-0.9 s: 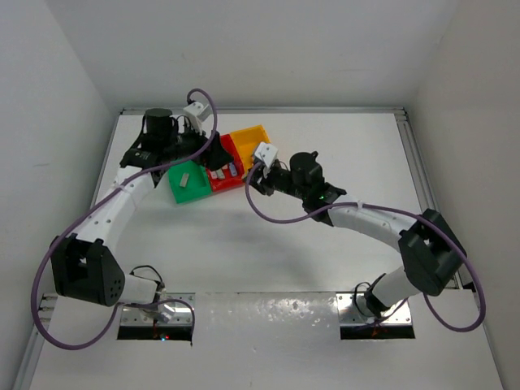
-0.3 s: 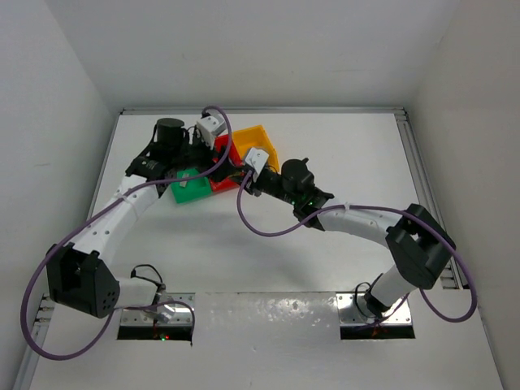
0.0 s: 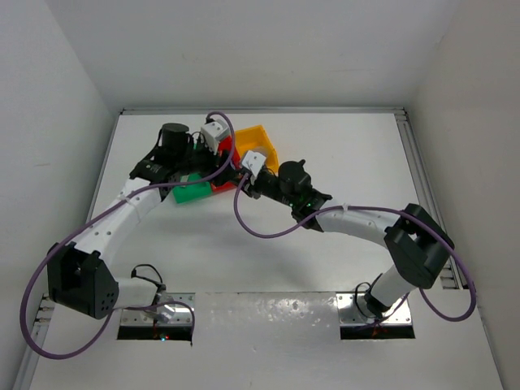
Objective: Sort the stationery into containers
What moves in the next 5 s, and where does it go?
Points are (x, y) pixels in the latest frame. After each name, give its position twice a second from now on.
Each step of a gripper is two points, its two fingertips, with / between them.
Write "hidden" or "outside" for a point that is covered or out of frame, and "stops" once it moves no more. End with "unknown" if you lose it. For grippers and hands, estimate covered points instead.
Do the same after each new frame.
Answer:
small tan eraser: hidden hidden hidden hidden hidden hidden (194, 170) (185, 164) (187, 171) (188, 175) (188, 175)
robot's left gripper: (226, 163)/(238, 174) (235, 170)/(238, 173) (230, 165)/(235, 173) (233, 168)/(234, 170) (232, 169)/(234, 171) (227, 177)/(229, 179) (218, 177)/(219, 179) (185, 156)/(188, 156) (180, 167)/(190, 166) (153, 139)/(175, 135) (94, 189)/(120, 175)
robot's right gripper: (230, 177)/(233, 172) (229, 175)/(232, 170) (225, 174)/(228, 168) (224, 172)/(227, 166) (224, 172)/(227, 166) (218, 183)/(227, 168) (226, 183)/(241, 159) (254, 171)/(274, 151) (263, 175)/(284, 157) (286, 166)/(312, 155) (350, 167)/(378, 176)

